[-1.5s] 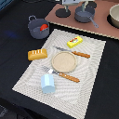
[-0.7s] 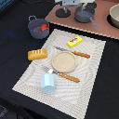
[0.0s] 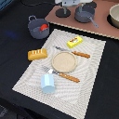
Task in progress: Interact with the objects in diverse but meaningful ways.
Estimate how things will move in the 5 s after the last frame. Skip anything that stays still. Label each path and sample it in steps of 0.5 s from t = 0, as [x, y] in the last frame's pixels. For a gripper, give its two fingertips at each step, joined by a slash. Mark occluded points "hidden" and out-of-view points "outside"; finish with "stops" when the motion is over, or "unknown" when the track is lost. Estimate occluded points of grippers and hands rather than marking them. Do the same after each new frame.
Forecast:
gray saucepan with long handle: [85, 15] [85, 15] [85, 15] [85, 15] [85, 15] [84, 16] [84, 15] [83, 8] [80, 0] hidden hidden
gripper: [72, 10]/[76, 10] [71, 13]/[76, 12] [72, 13]/[77, 12] [73, 13]/[77, 12] [73, 13]/[77, 13] [73, 14]/[77, 13] [73, 14]/[77, 13] [73, 5]/[77, 4] outside outside outside

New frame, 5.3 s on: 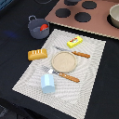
gray saucepan with long handle: [74, 0] [71, 0] [66, 1] [63, 4] [63, 6] [60, 7] [60, 7] [60, 7] [60, 7] [60, 6] [61, 6]
gripper: outside [71, 0]/outside [72, 1]/outside [72, 6]/[69, 4] [71, 8]/[68, 6] [71, 8]/[67, 6] [71, 9]/[67, 7] [71, 9]/[67, 7] [71, 8]/[67, 7] [71, 8]/[67, 6] [72, 8]/[68, 6]

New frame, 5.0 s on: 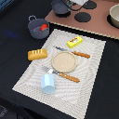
gray saucepan with long handle: [61, 6] [64, 7] [65, 9] stops
gripper: [72, 8]/[68, 6] [74, 9]/[71, 7] [76, 11]/[72, 10] [75, 12]/[71, 10] [74, 12]/[70, 10] [72, 12]/[68, 10] [75, 4]/[71, 3] outside outside [75, 6]/[70, 5] [71, 13]/[68, 11]

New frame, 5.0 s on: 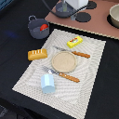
gripper: [71, 13]/[68, 11] [66, 20]/[66, 17] [59, 27]/[61, 24] [46, 24]/[50, 21] [34, 20]/[38, 17] [28, 22]/[32, 20] [30, 26]/[34, 23] [31, 27]/[35, 25] [30, 29]/[34, 26] [28, 32]/[32, 29] [28, 34]/[31, 32]

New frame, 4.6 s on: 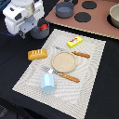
gray two-handled pot: [39, 28] [39, 28] [39, 29] [37, 30] [36, 31] [37, 27] [38, 18] [41, 8] [52, 5] [61, 7] [64, 10]
red toy tomato: [44, 28] [44, 28] [43, 28] [42, 29] [39, 30] [39, 26] [41, 17] [40, 6] [49, 2] [57, 6] [61, 9]
gripper: [28, 32]/[32, 30] [27, 35]/[31, 32] [26, 36]/[30, 34] [26, 37]/[30, 35] [26, 37]/[30, 35] [26, 37]/[30, 34] [28, 26]/[32, 24] [32, 11]/[36, 9] [43, 9]/[47, 6] [51, 13]/[54, 10] [56, 17]/[59, 13]

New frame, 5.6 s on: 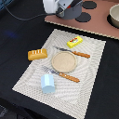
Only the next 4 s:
gray two-handled pot: [70, 8] [75, 4] [78, 4] [82, 8] [85, 11] [84, 8] [83, 7] [84, 8] [85, 10]
red toy tomato: [67, 7] [72, 2] [75, 2] [79, 6] [82, 9] [81, 7] [81, 6] hidden hidden
gripper: [62, 14]/[65, 11] [67, 9]/[70, 5] [70, 8]/[73, 5] [74, 13]/[77, 10] [77, 16]/[80, 13] [77, 13]/[80, 10] [76, 11]/[78, 8] [77, 13]/[80, 10] [78, 15]/[81, 12]

